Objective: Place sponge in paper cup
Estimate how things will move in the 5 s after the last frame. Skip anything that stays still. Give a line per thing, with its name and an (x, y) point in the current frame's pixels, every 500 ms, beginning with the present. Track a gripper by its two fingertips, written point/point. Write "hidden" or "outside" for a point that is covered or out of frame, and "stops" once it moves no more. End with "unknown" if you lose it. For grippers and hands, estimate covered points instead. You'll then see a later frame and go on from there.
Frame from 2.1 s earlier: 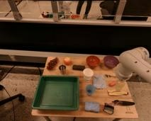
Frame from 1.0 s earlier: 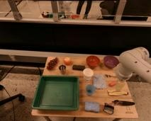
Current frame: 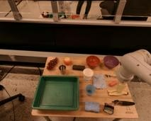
robot's right gripper: (119, 90)/(114, 73) (120, 100)/(116, 80) (115, 109)/(108, 89) (110, 111)/(103, 91) (110, 111)/(103, 91) (106, 117)/(99, 97) (99, 118)/(93, 98) (98, 116)/(92, 97) (98, 117)/(93, 98) (97, 117)/(91, 98) (94, 115)/(89, 97)

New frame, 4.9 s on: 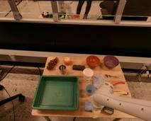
blue sponge: (92, 107) (92, 107) (92, 107) (92, 108) (92, 103) (92, 98) (92, 93) (91, 88) (89, 84) (88, 79) (87, 75)
robot's right gripper: (94, 116)/(89, 97) (94, 115)/(90, 97) (95, 116)/(90, 97) (94, 113)/(91, 101) (93, 106)/(92, 105) (97, 101)/(96, 99) (92, 91)/(92, 89) (90, 88)/(90, 87) (90, 86)/(90, 85) (88, 77)/(88, 76) (87, 73)/(87, 72)

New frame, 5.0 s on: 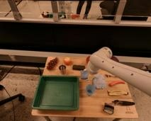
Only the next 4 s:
blue sponge: (87, 75) (86, 71) (87, 69) (86, 69) stops
robot's right gripper: (87, 73)/(87, 72) (86, 69)/(86, 68) (87, 67)/(87, 67) (87, 69)/(87, 68) (87, 68)/(87, 67) (87, 70)/(86, 66) (89, 74)/(86, 62) stops

